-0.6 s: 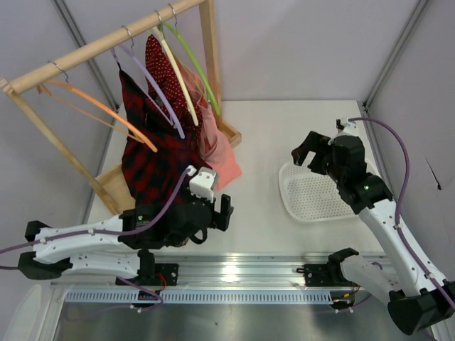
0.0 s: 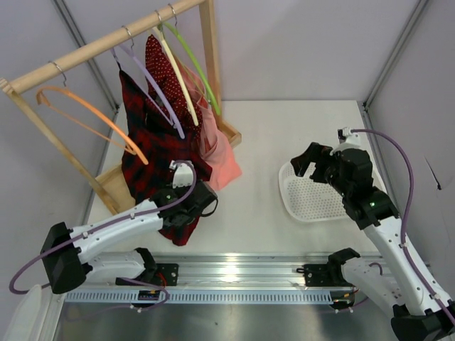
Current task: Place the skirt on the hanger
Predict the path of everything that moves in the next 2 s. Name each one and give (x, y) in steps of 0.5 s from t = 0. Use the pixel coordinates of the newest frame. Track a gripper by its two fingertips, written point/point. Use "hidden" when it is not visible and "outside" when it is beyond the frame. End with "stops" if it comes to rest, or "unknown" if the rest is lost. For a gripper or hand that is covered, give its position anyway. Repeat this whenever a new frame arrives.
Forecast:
robot's left gripper: (169, 200)/(192, 198) (157, 182)/(164, 180) (158, 174)/(181, 170) (195, 193)/(219, 203) (195, 190)/(219, 197)
robot's right gripper: (293, 160)/(316, 164) (292, 162)/(315, 166) (290, 163)/(313, 168) (300, 156)/(324, 161) (306, 167)/(329, 172)

